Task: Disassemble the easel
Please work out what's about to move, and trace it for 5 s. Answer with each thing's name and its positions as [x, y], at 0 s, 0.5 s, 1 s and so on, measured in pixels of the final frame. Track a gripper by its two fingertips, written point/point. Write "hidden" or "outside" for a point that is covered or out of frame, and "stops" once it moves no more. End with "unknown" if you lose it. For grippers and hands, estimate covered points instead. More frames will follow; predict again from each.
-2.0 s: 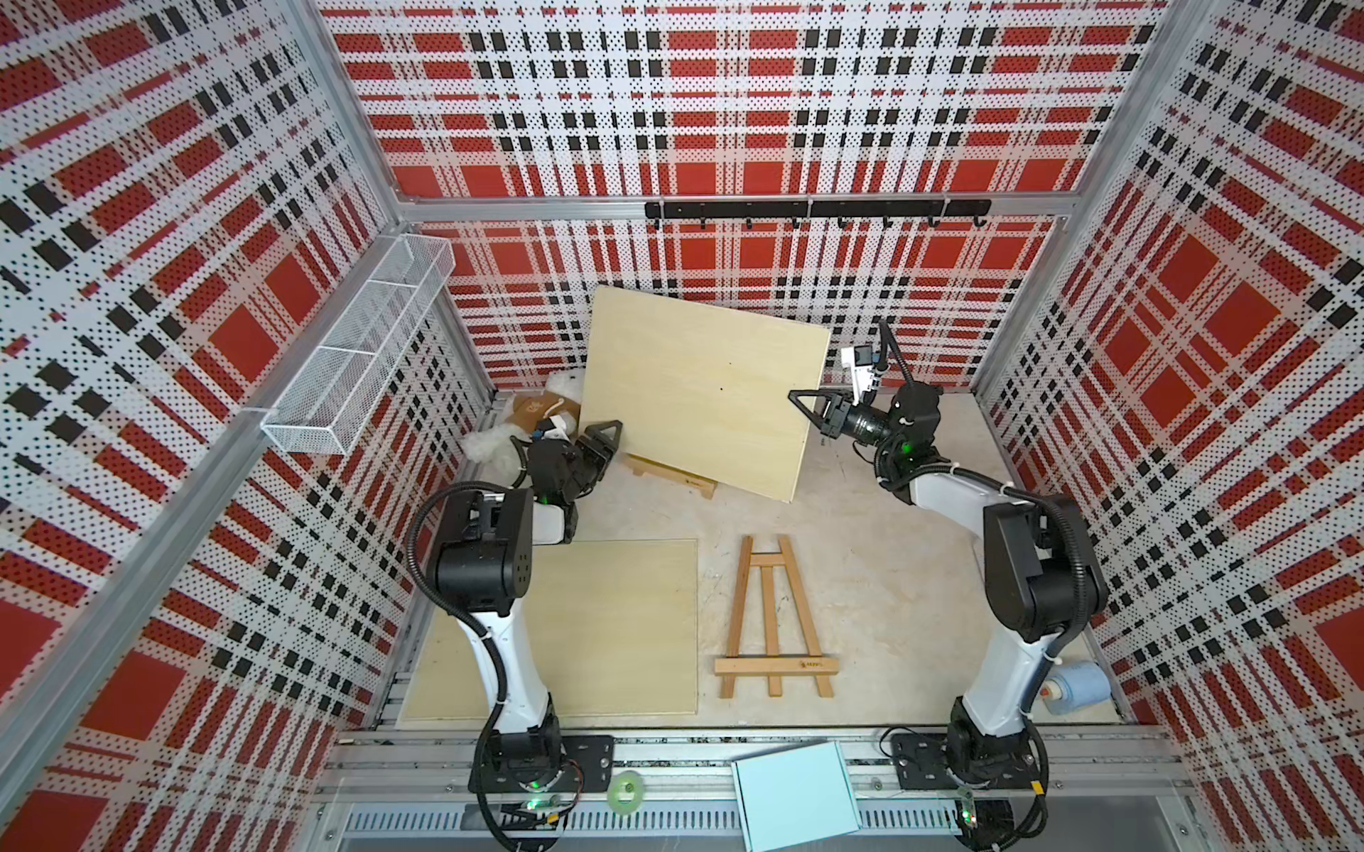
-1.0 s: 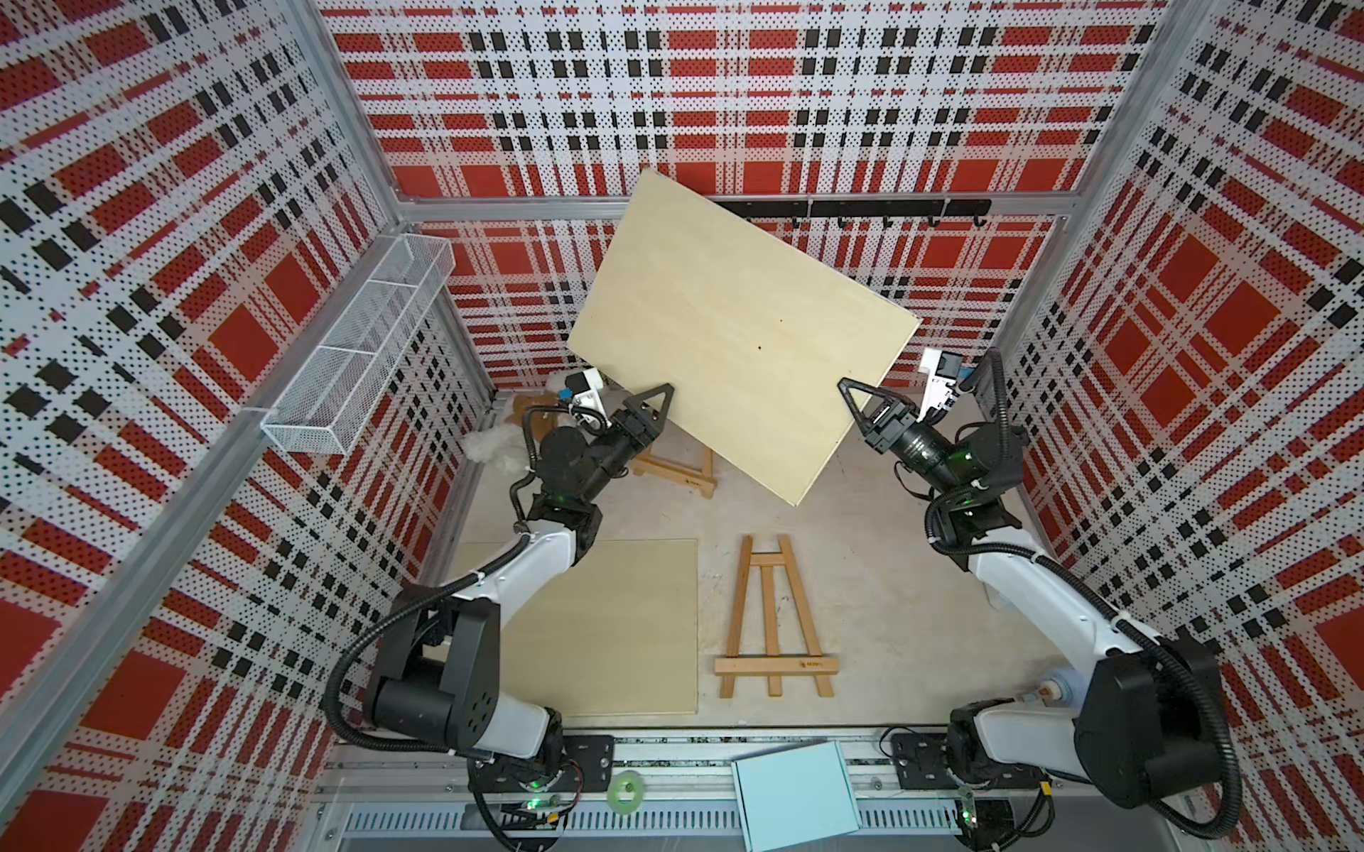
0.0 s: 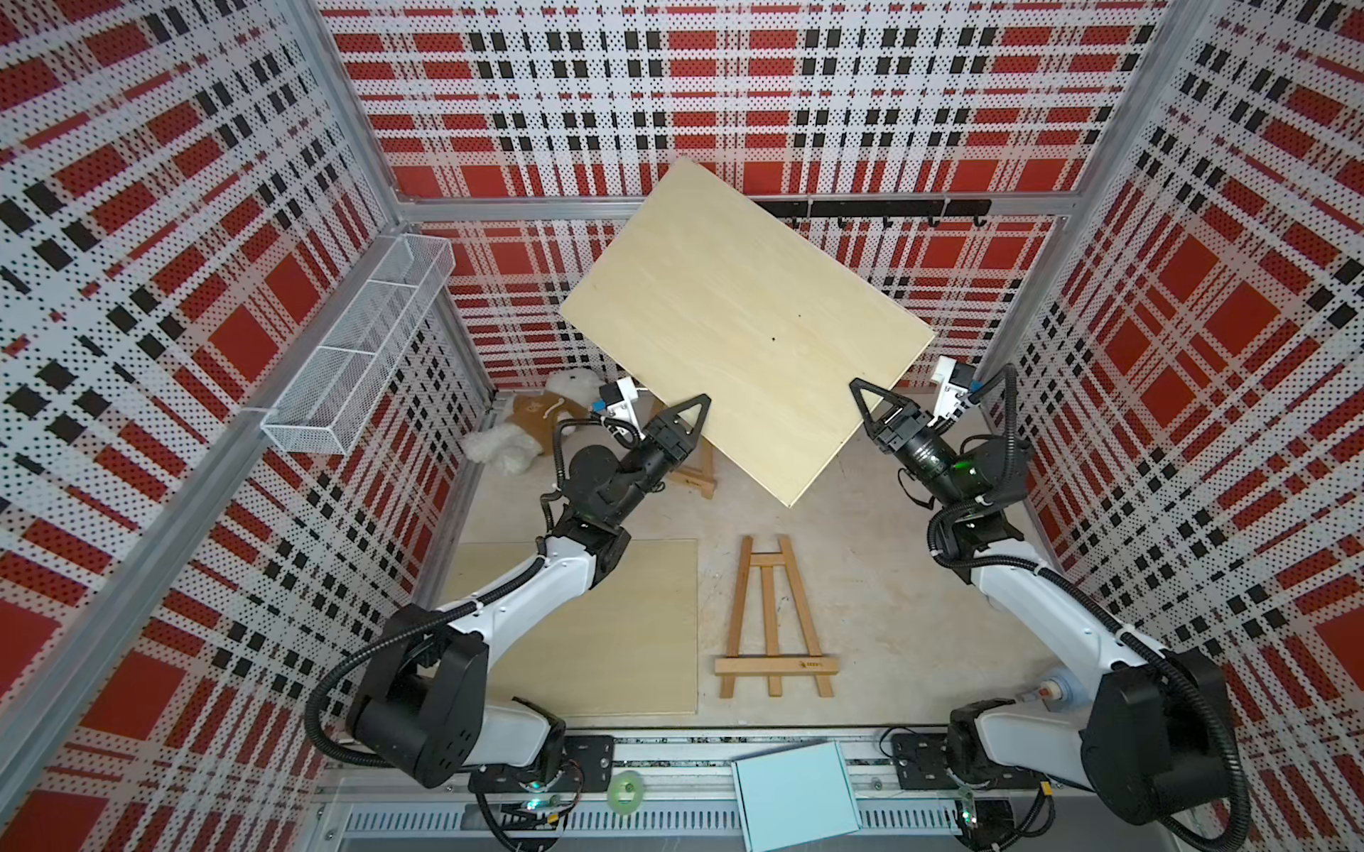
light plywood board: [748, 330] [737, 330] [697, 354] [701, 386] [735, 411] [746, 443] [745, 460] [757, 460] [768, 453] [780, 446] [779, 443]
robot's left gripper: [707, 404]/[710, 399] [700, 391]/[702, 388] [677, 414]/[683, 409] [611, 434]/[622, 427] [578, 443]/[581, 429] [594, 445]/[594, 432] [617, 465]/[624, 456] [631, 464]/[632, 459] [643, 458]/[643, 455] [652, 444]/[651, 442] [658, 441]/[657, 438]
robot's right gripper: [850, 384]/[850, 384] [844, 387]/[843, 389] [819, 396]/[819, 396] [832, 393]/[831, 394] [865, 395]/[864, 397] [874, 406]/[872, 407] [866, 413]/[865, 414] [876, 408]/[875, 410] [884, 393]/[878, 401] [913, 368]/[916, 382] [954, 385]/[972, 405]

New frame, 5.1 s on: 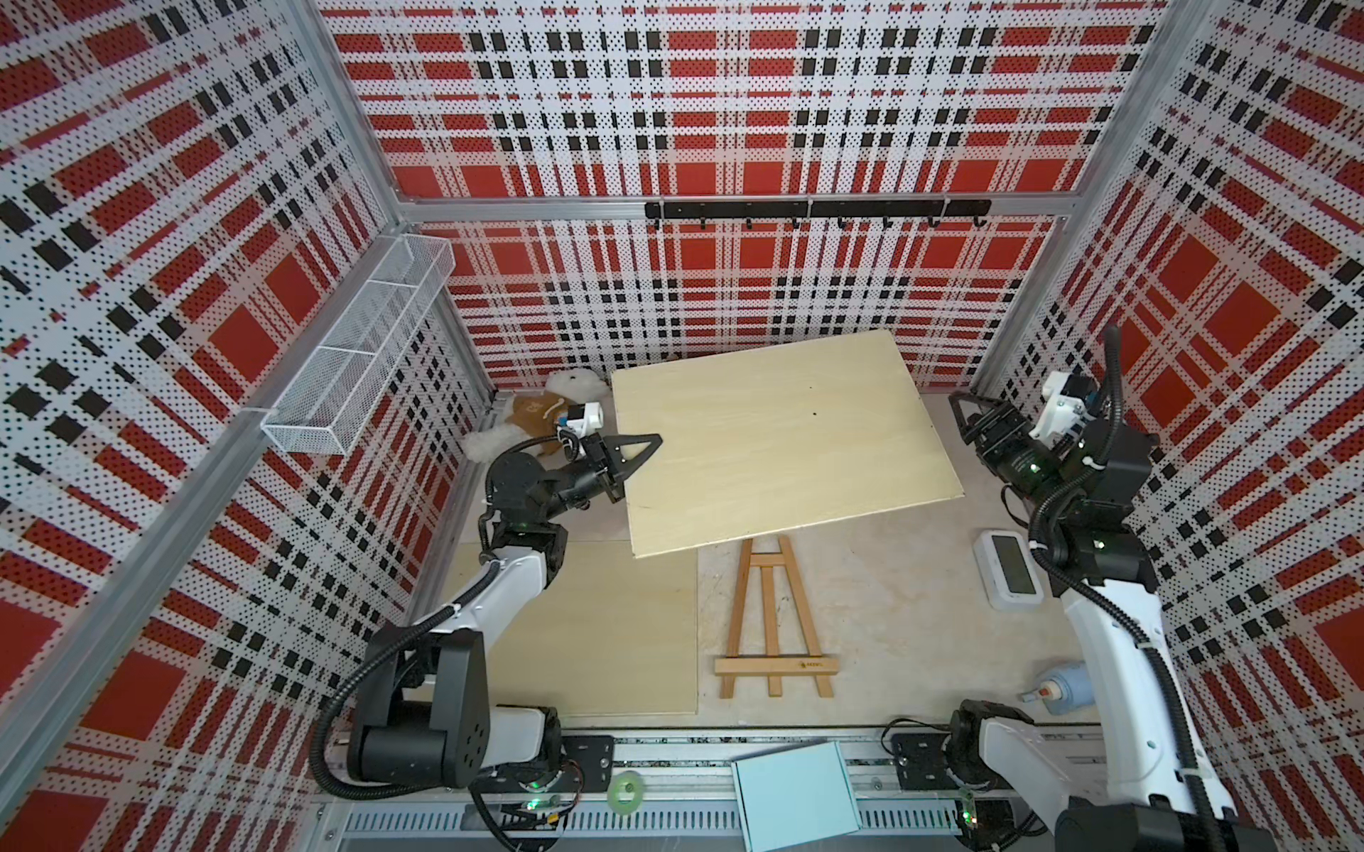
light plywood board: [778, 443] [800, 436] [815, 434] [808, 423] [817, 420] [828, 422] [840, 424] [853, 442] [866, 432] [854, 446] [863, 444]
robot's left gripper: [661, 442]/[660, 439] [705, 428]/[705, 424] [722, 430]/[723, 427] [712, 423]/[713, 419] [730, 424]/[730, 420] [745, 430]/[745, 426] [731, 420]/[733, 400] [708, 397]/[709, 382] [680, 392]/[680, 378] stops
robot's right gripper: [954, 394]/[970, 416] [922, 445]/[926, 468] [909, 456]/[909, 482] [906, 458]/[906, 484] [896, 446]/[892, 464] [900, 446]/[899, 452] [903, 447]/[901, 454] [898, 460]/[898, 468] [905, 436]/[906, 444] [891, 453]/[892, 460] [903, 457]/[904, 463]

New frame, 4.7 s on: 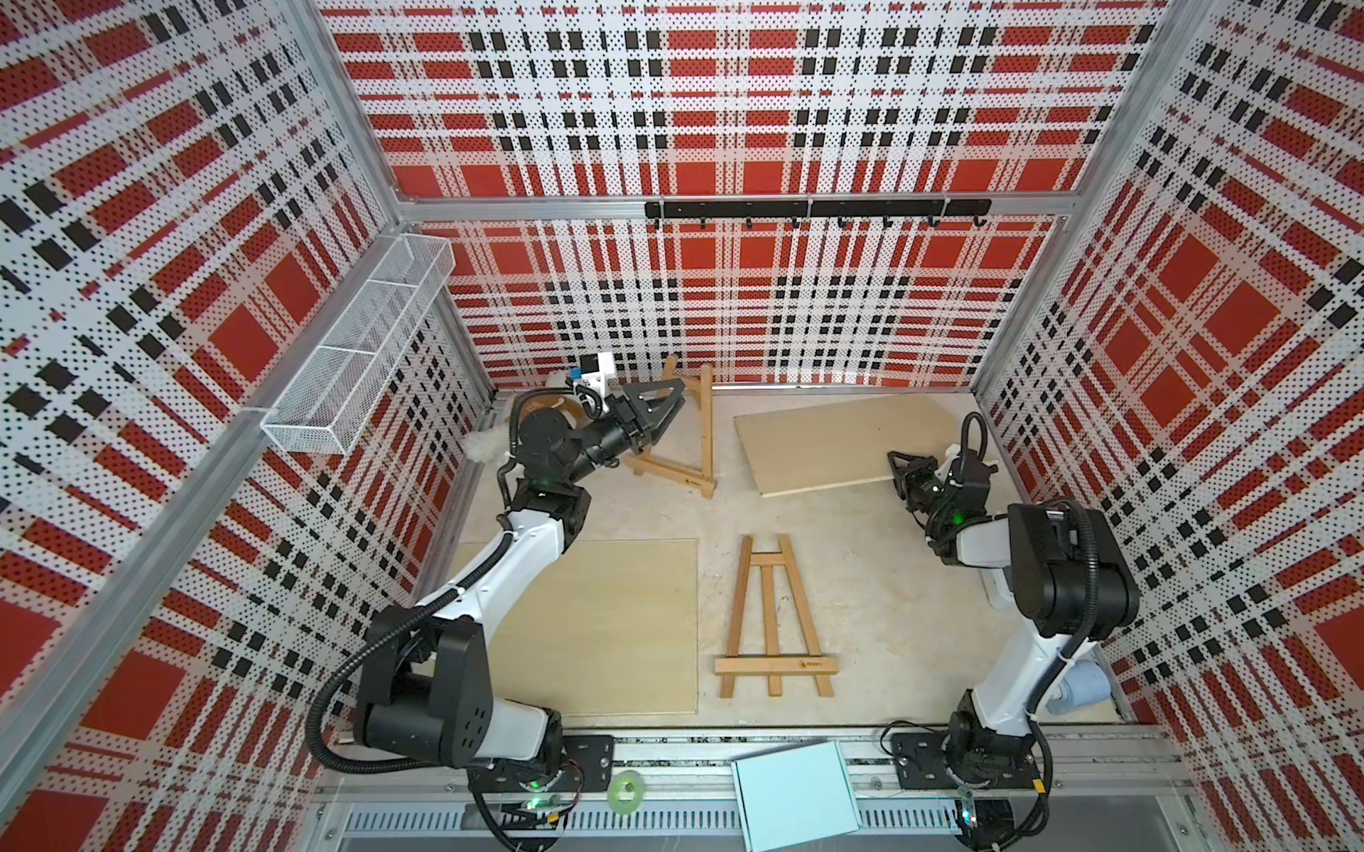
light plywood board: [857, 443] [867, 445] [882, 447] stops
robot's left gripper: [680, 397]/[680, 383] [681, 400]/[682, 386] [682, 409]/[685, 394] [679, 408]/[683, 393] [674, 406]/[677, 392] [662, 412]/[667, 398] [645, 425]/[666, 414] [650, 399]/[683, 401] [651, 403]/[676, 410] [664, 396]/[673, 399] [670, 409]/[679, 413]
robot's right gripper: [893, 452]/[894, 459] [907, 460]/[907, 466] [916, 468]/[916, 475] [916, 483]/[918, 498] [922, 482]/[927, 502] [931, 472]/[936, 493] [869, 415]/[883, 431] [797, 426]/[815, 433] stops

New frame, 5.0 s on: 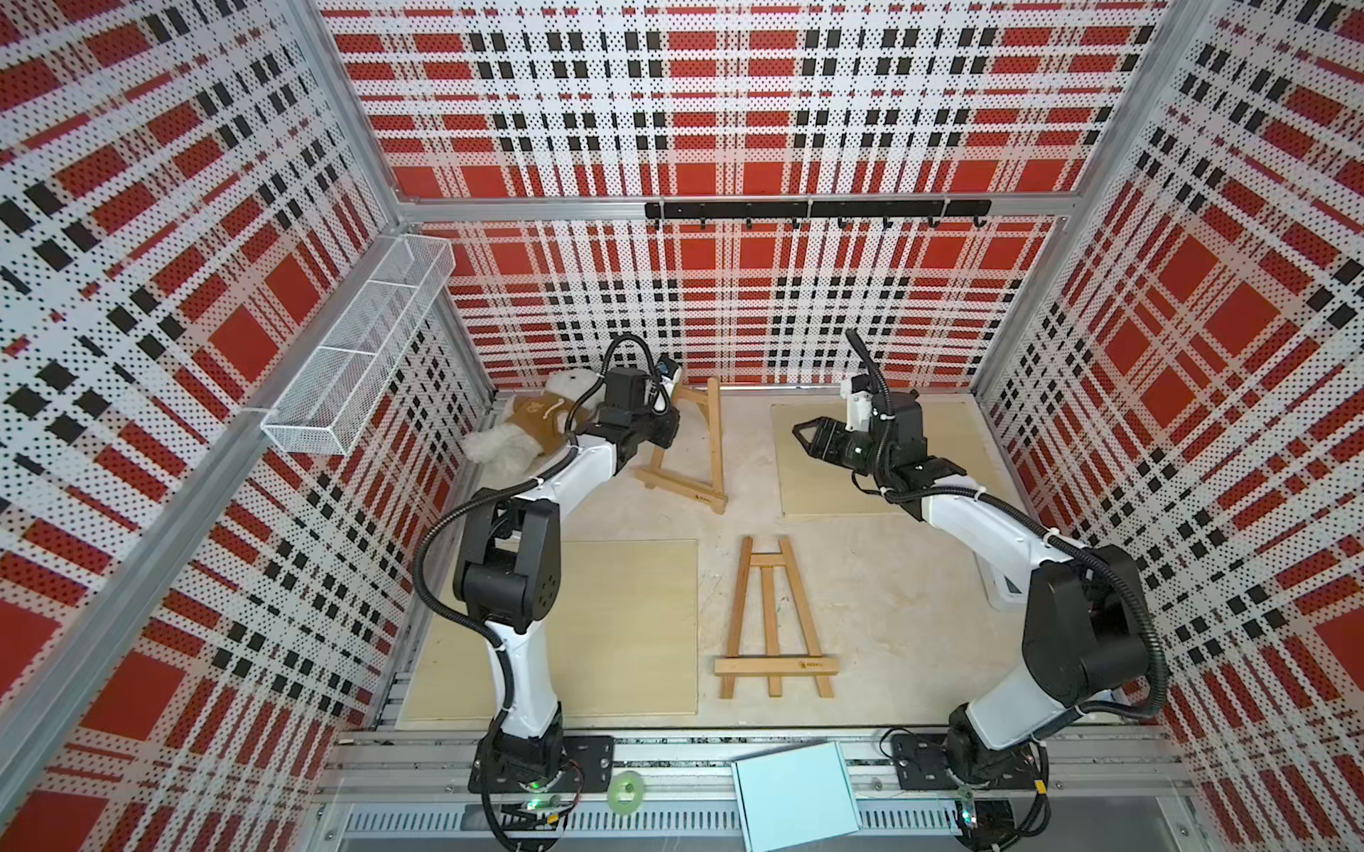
small wooden easel: [686, 445] [695, 447] [704, 446] [714, 449] [723, 454] [725, 453] [716, 459] [717, 461] [709, 459] stops
robot's left gripper: [670, 409]/[679, 413] [670, 408]/[680, 413] [683, 397]/[693, 404] [686, 400]/[696, 406] [703, 407]/[713, 414] [698, 407]/[709, 413] [688, 411]/[699, 416] [665, 400]/[692, 413] [638, 413]/[666, 421] [661, 440]/[689, 449] [685, 442]/[694, 446]
robot's right gripper: [795, 429]/[813, 435] [790, 413]/[808, 419] [774, 427]/[790, 424] [754, 479]/[778, 442] [725, 471]/[749, 441] [725, 462]/[735, 449] [717, 459]/[725, 451] [721, 453]/[724, 451] [716, 448]/[719, 446] [704, 453]/[707, 451] [713, 450]/[722, 440]

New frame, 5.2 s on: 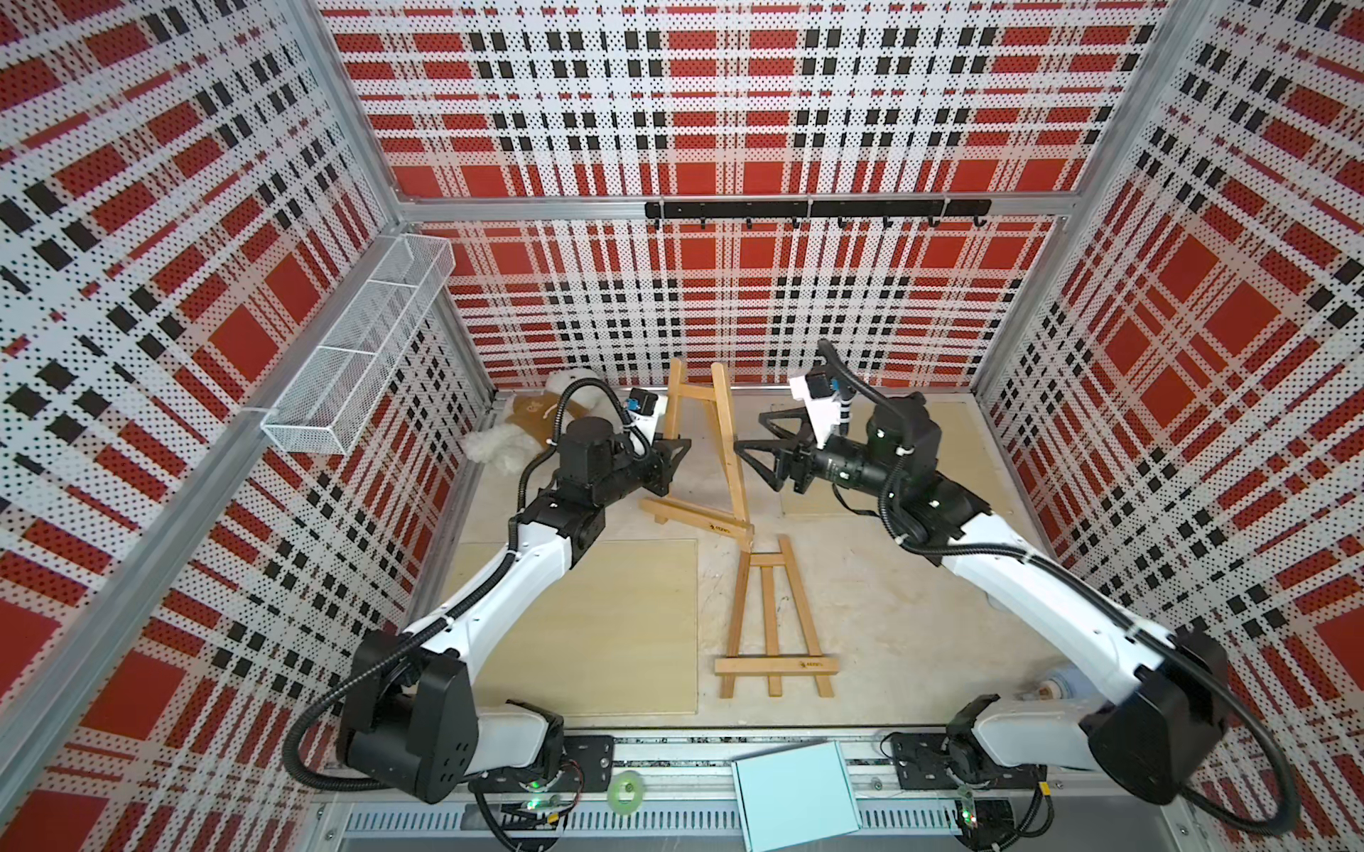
small wooden easel: [699, 456] [700, 458] [710, 455] [709, 443] [725, 443] [727, 450] [727, 453] [729, 454] [731, 456] stops
robot's left gripper: [680, 439]/[689, 443] [690, 432]/[698, 438] [702, 431]/[710, 436] [694, 429]/[702, 431] [710, 438]/[717, 439] [714, 451]/[721, 451] stops
robot's right gripper: [736, 444]/[760, 419] [772, 425]/[796, 414] [726, 441]/[732, 438] [712, 450]/[717, 447] [729, 452]/[734, 451] [738, 463]/[742, 463] [751, 465]/[755, 466] [780, 466]/[787, 468] [787, 459]/[806, 465] [767, 462]/[785, 466] [767, 471]/[783, 475]

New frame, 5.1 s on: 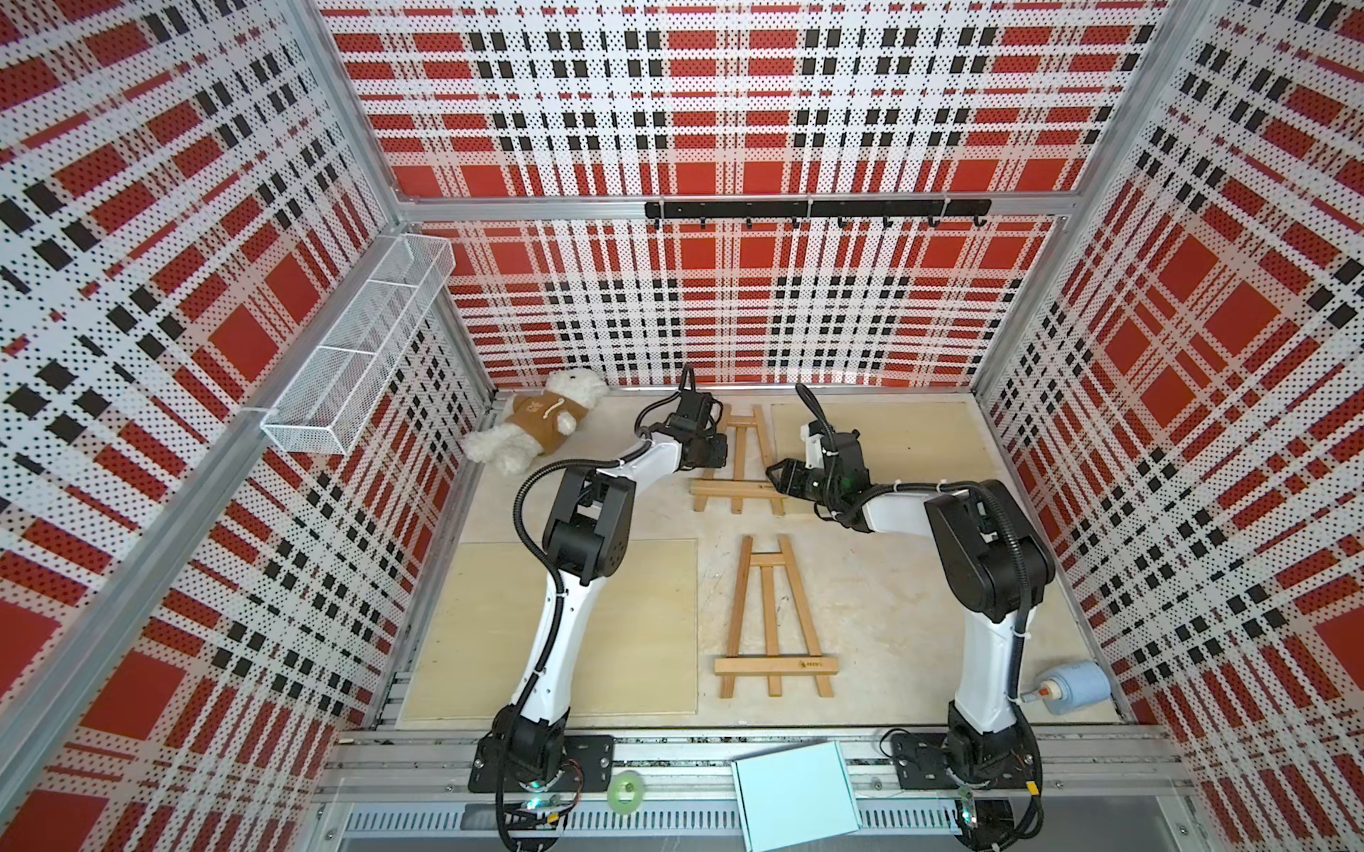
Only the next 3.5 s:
robot's left gripper: [714, 454]/[726, 454] [705, 441]/[726, 441] [666, 416]/[692, 417] [577, 435]/[634, 437] [532, 519]/[587, 513] [535, 518]/[588, 511] [544, 489]/[596, 484] [544, 495]/[596, 489]
robot's right gripper: [767, 471]/[782, 475] [778, 449]/[800, 451] [831, 439]/[877, 433] [880, 478]/[937, 475] [885, 498]/[940, 497] [888, 516]/[942, 515] [890, 494]/[945, 494] [894, 497]/[948, 500]

